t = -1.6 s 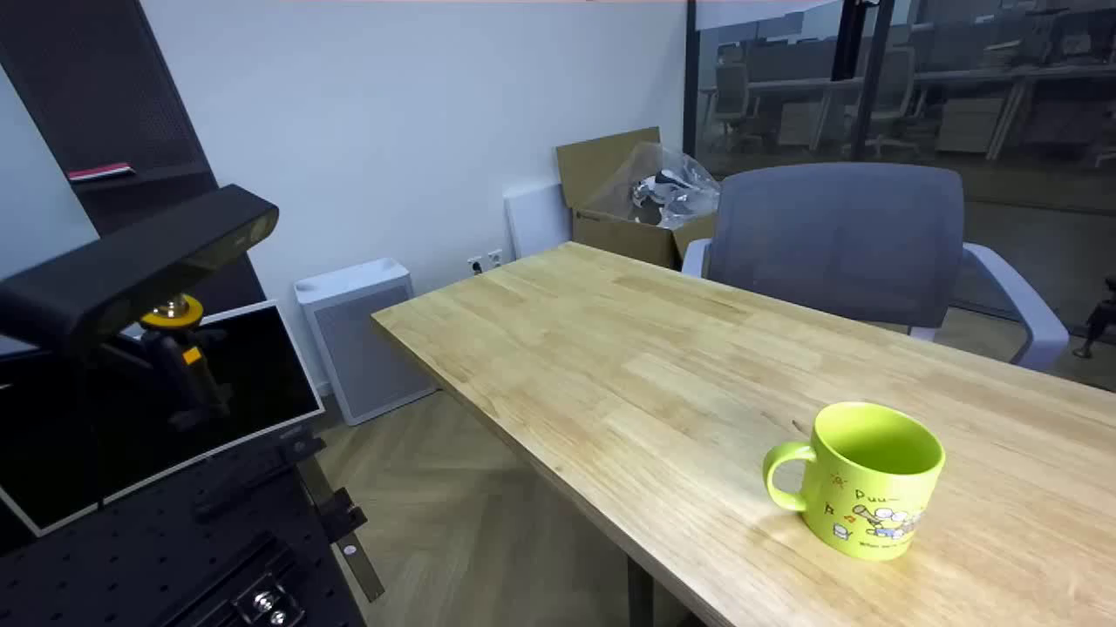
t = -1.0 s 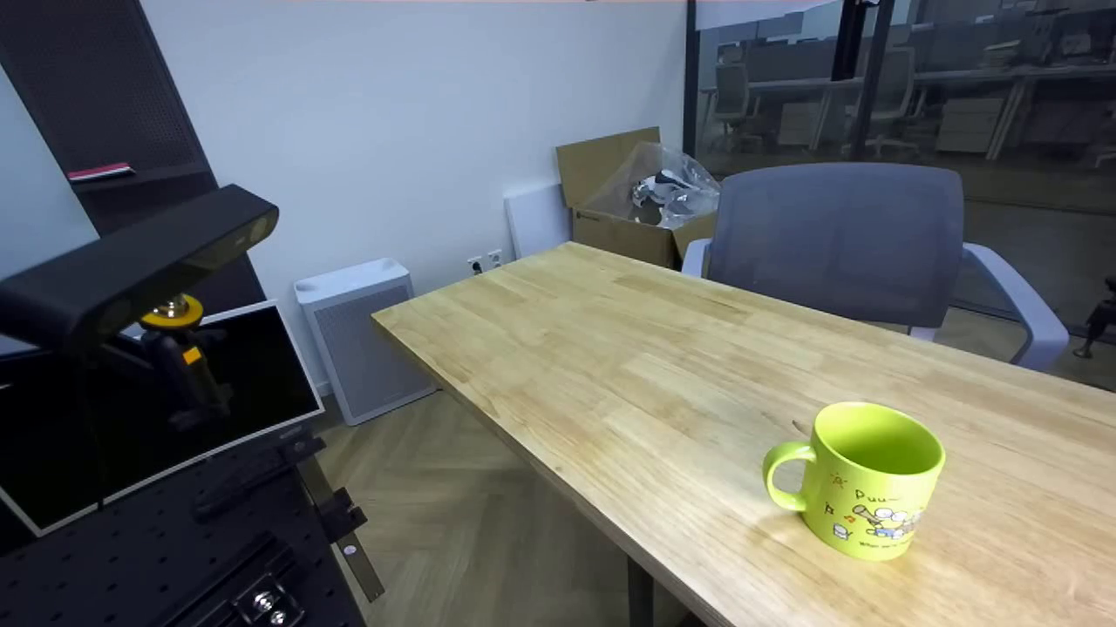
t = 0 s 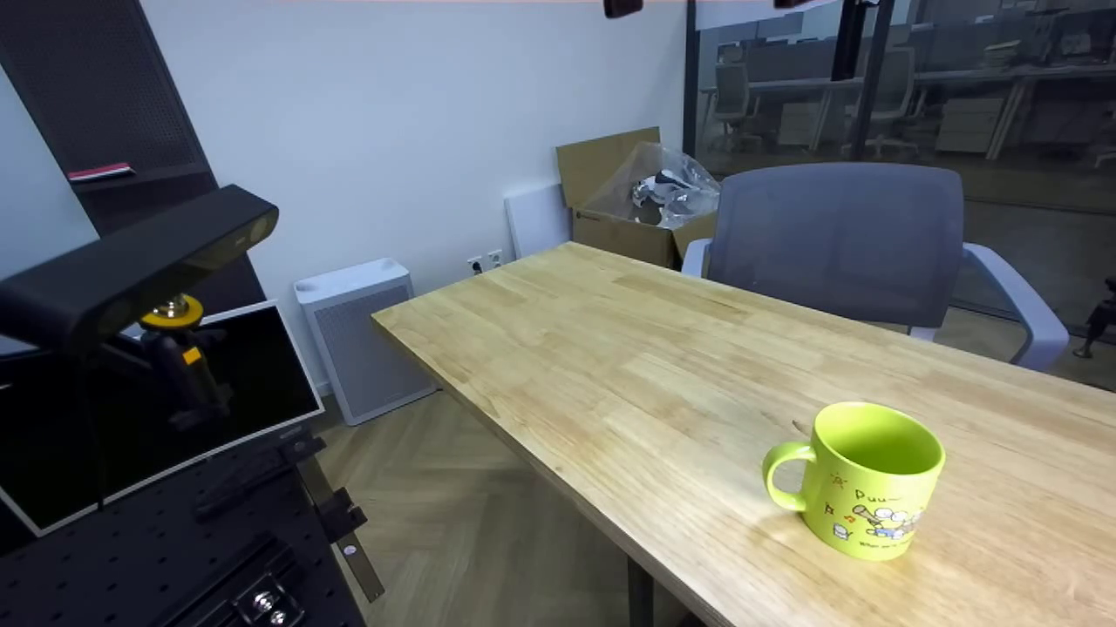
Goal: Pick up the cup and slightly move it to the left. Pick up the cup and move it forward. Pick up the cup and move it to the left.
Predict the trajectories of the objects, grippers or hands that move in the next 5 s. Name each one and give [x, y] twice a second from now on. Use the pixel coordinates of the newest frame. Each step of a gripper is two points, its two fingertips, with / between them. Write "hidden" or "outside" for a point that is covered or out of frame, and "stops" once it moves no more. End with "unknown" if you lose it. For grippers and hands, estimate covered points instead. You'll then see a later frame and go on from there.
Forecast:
gripper: outside/[640, 4] outside/[888, 63] outside/[939, 142] outside/[949, 229] outside/[951, 304] outside/[935, 331] [1098, 447]/[922, 366] [1095, 457]/[920, 375] [1085, 469]/[912, 386] [1038, 552]/[880, 454] [1046, 601]/[888, 496]

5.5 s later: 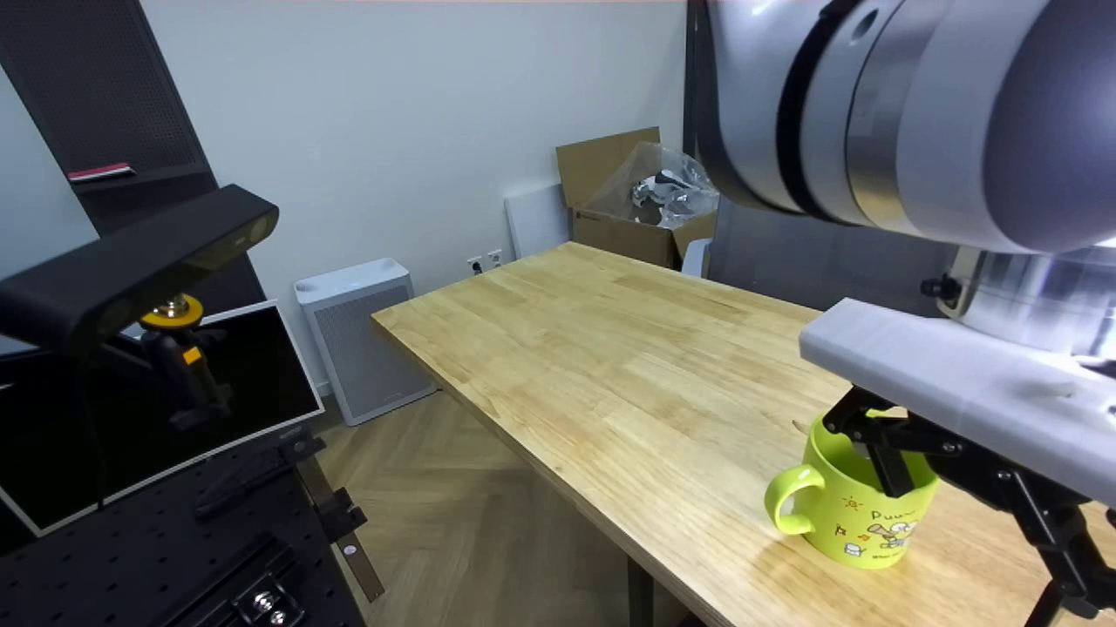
lime green cartoon mug: [858, 489] [856, 489] [855, 489] [869, 505] [901, 525] [916, 501] [912, 473] [873, 449] [824, 426] [801, 421] [801, 426]
gripper: [1037, 624]/[881, 517] [1035, 613]/[879, 511] [1038, 593]/[886, 501] [986, 607]/[903, 552] [962, 600]/[947, 590] [977, 565]/[963, 557] [980, 537]/[966, 530] [927, 500]/[915, 494] [870, 469]/[860, 464] [841, 459]/[832, 455] [842, 468]/[832, 463]

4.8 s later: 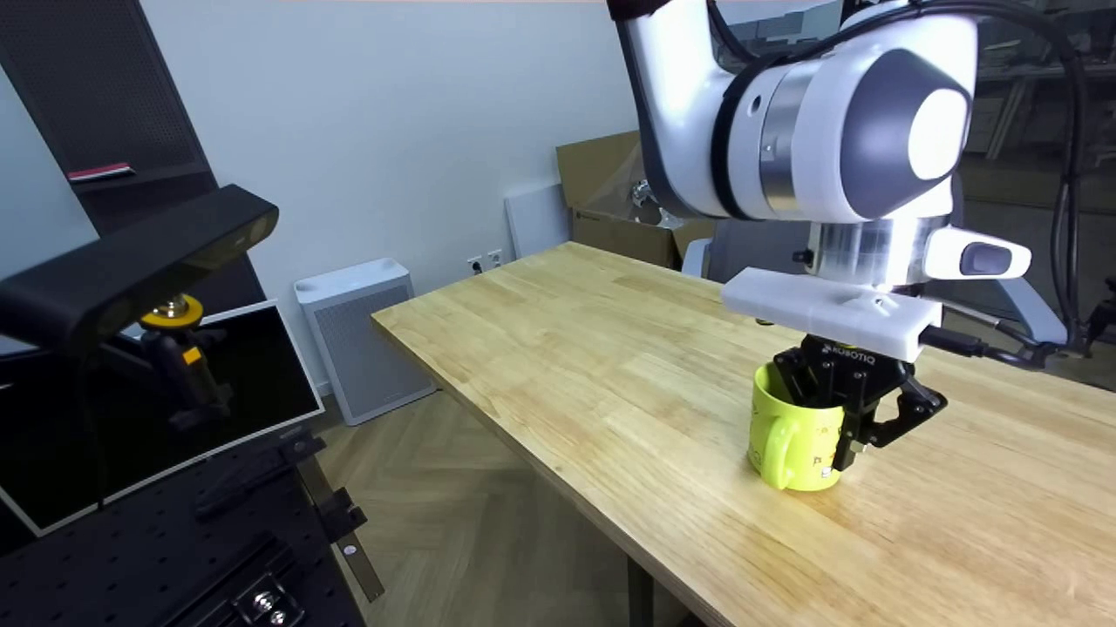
gripper: [841, 467]/[832, 463] [871, 484]/[830, 464] [930, 473]/[833, 431] [955, 430]/[843, 392] [990, 353]/[869, 327] [960, 342]/[844, 316] [939, 372]/[825, 339] [954, 411]/[835, 369] [952, 441]/[834, 392] [923, 478]/[824, 427] [884, 488]/[842, 464]

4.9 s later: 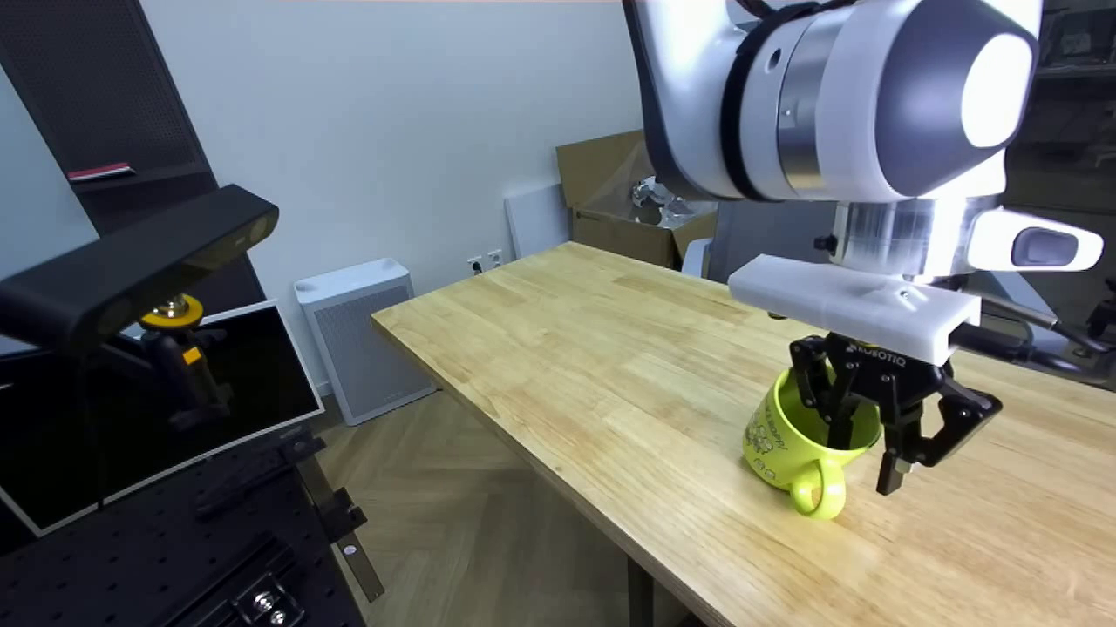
lime green cartoon mug: [811, 439] [822, 454] [831, 437] [839, 418] [866, 415] [927, 426] [942, 421] [958, 415] [974, 409] stops
gripper: [887, 490]/[839, 462] [876, 480]/[861, 471] [881, 477]/[866, 468] [882, 437]/[867, 430] [913, 432]/[897, 425] [986, 449]/[968, 443] [1002, 443]/[984, 436] [1030, 435]/[1012, 429] [1045, 430]/[1019, 422] [1085, 451]/[992, 421] outside/[995, 357]

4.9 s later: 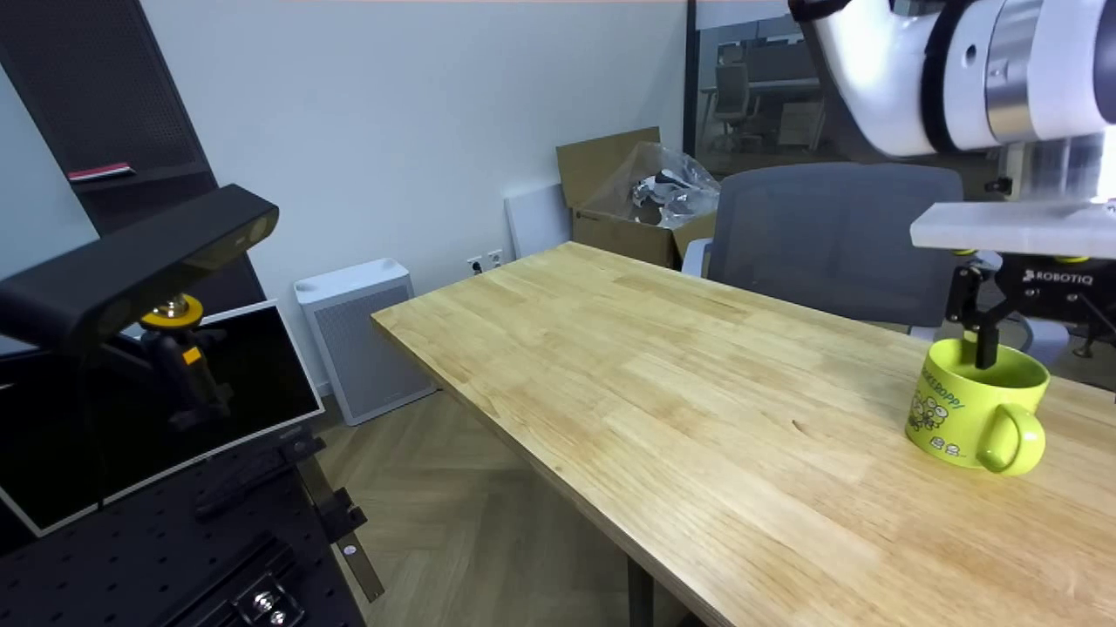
gripper: outside/[990, 371] outside/[1039, 261] outside/[1009, 226] [1006, 272]/[899, 258] [975, 307]/[876, 284] [977, 349]/[878, 316] [962, 382]/[861, 345] [971, 388]/[867, 351] [981, 387]/[873, 349] [995, 389]/[886, 351] [1038, 408]/[920, 369]

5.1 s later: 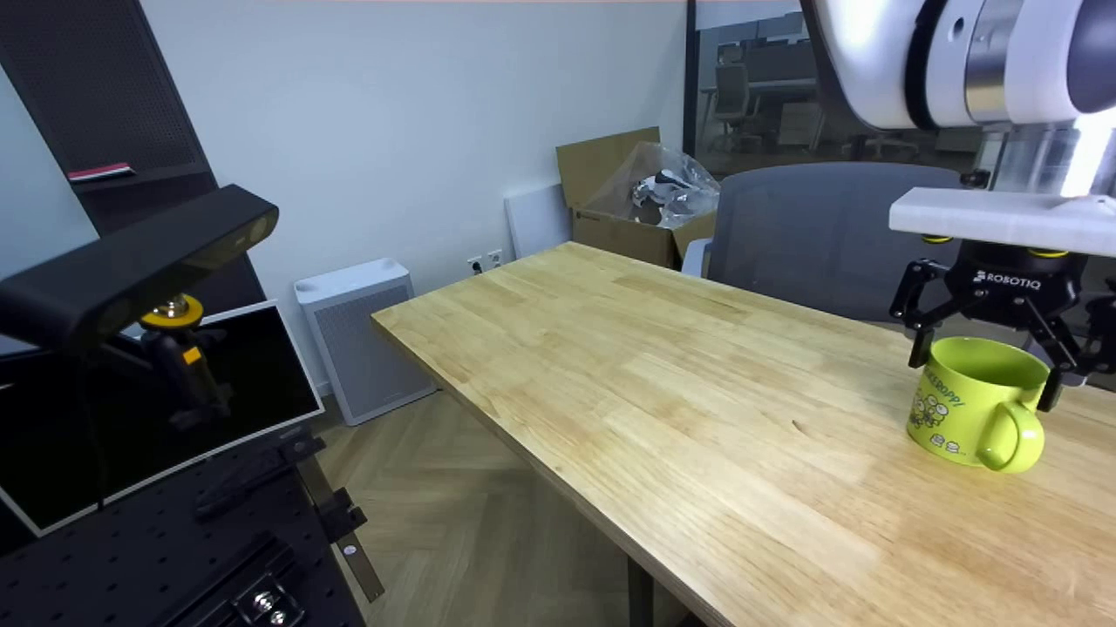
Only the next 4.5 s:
lime green cartoon mug: [980, 404] [991, 407] [997, 409] [997, 409] [997, 409] [997, 409] [1015, 425] [1002, 384] [983, 338] [893, 313]
gripper: [1041, 409]/[922, 371] [1059, 410]/[934, 374] [1039, 383]/[919, 356] [998, 349]/[891, 329] [994, 374]/[890, 346] [989, 405]/[926, 384] [962, 400]/[950, 396] [951, 366]/[940, 362] [934, 321]/[924, 319] [855, 299]/[846, 296]

